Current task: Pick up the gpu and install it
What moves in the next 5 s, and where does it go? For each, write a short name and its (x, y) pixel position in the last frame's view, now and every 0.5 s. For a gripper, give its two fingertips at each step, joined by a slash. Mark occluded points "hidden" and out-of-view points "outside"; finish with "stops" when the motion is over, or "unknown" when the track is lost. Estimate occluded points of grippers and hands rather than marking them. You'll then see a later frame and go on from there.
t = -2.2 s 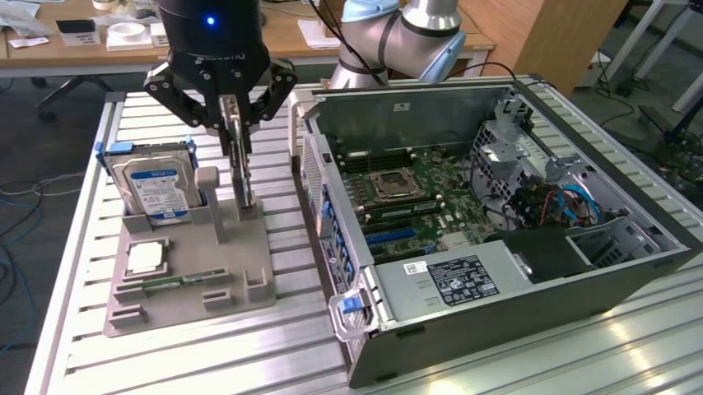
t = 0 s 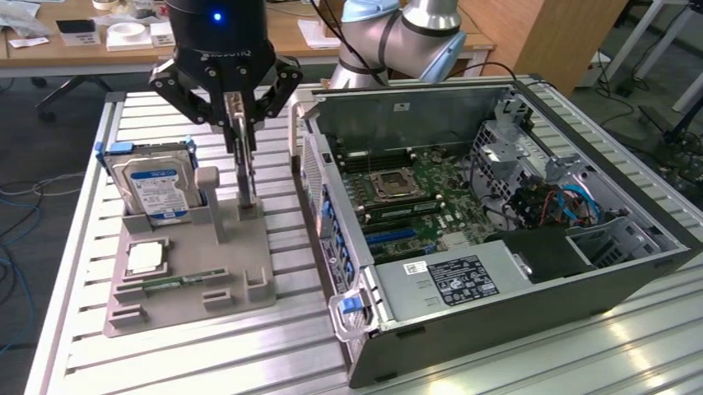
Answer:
graphics card: (242, 154) (245, 153) (247, 152) (250, 151) (253, 150) (257, 150) (261, 149) (266, 148) (271, 147) (277, 146) (278, 142)
black two-finger gripper: (232, 153)/(250, 150) (235, 152)/(253, 150) (238, 152)/(256, 150) (240, 152)/(259, 150) (243, 151)/(262, 149) (247, 151)/(266, 149) (251, 151)/(270, 148) (256, 150)/(275, 148) (261, 149)/(280, 148) (266, 148)/(285, 147) (267, 145)/(286, 144)

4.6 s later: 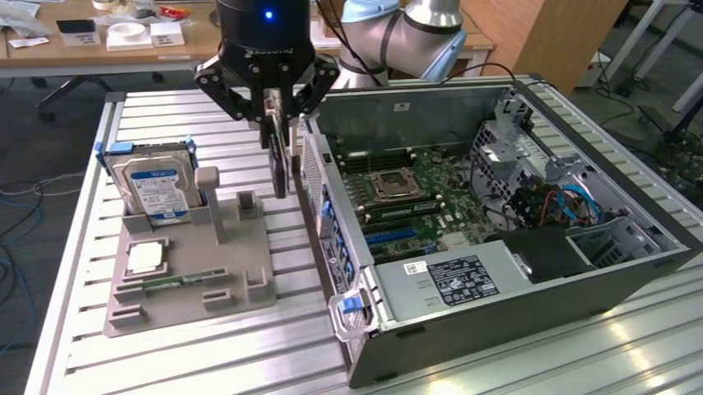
graphics card: (278, 146) (278, 141) (277, 138) (277, 136) (281, 135) (290, 134) (300, 133) (313, 132) (326, 131) (340, 129) (352, 128)
black two-finger gripper: (267, 148)/(286, 147) (267, 144)/(286, 143) (267, 141)/(286, 140) (267, 139)/(286, 138) (271, 139)/(289, 138) (279, 139)/(297, 138) (289, 138)/(307, 137) (302, 136)/(319, 135) (315, 135)/(333, 134) (329, 133)/(346, 132) (341, 132)/(359, 131)

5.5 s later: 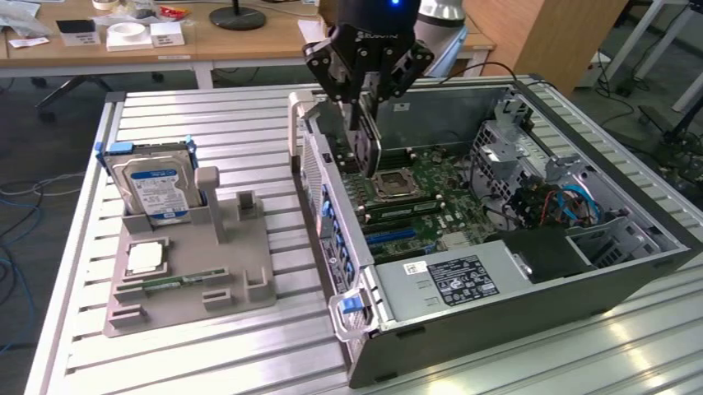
graphics card: (365, 127) (376, 126) (387, 125) (398, 124) (408, 123) (417, 121) (427, 120) (436, 119) (445, 118) (453, 116) (459, 115)
black two-finger gripper: (354, 131)/(371, 129) (365, 129)/(382, 128) (376, 128)/(393, 127) (387, 127)/(403, 126) (397, 126)/(414, 125) (407, 125)/(423, 124) (417, 124)/(433, 123) (427, 123)/(442, 122) (436, 122)/(452, 121) (445, 122)/(460, 119) (451, 121)/(467, 119)

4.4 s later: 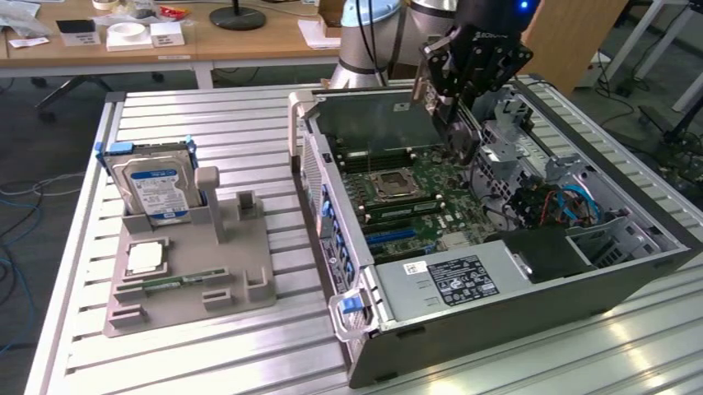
graphics card: (451, 116) (458, 116) (465, 115) (472, 114) (473, 114) (474, 114) (474, 114) (479, 113) (486, 112) (494, 111) (500, 110)
black two-finger gripper: (444, 122)/(459, 120) (450, 121)/(465, 119) (458, 120)/(472, 118) (466, 120)/(480, 117) (467, 118)/(481, 117) (467, 118)/(481, 117) (468, 118)/(482, 117) (473, 118)/(487, 117) (480, 117)/(494, 116) (488, 116)/(502, 114) (495, 116)/(508, 113)

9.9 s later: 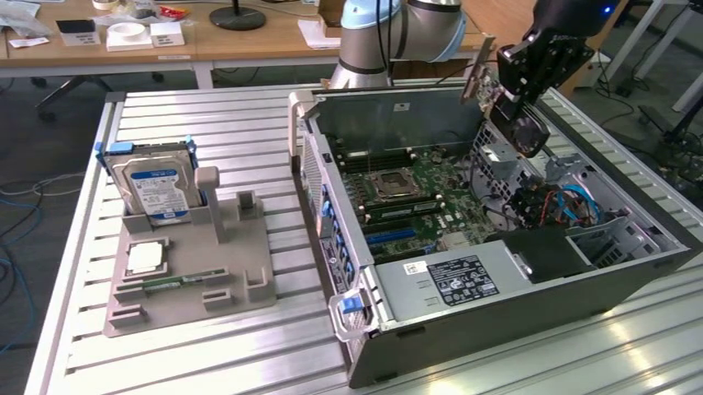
graphics card: (509, 110) (508, 110) (507, 110) (507, 110) (505, 110) (504, 110) (502, 110) (500, 111) (498, 111) stops

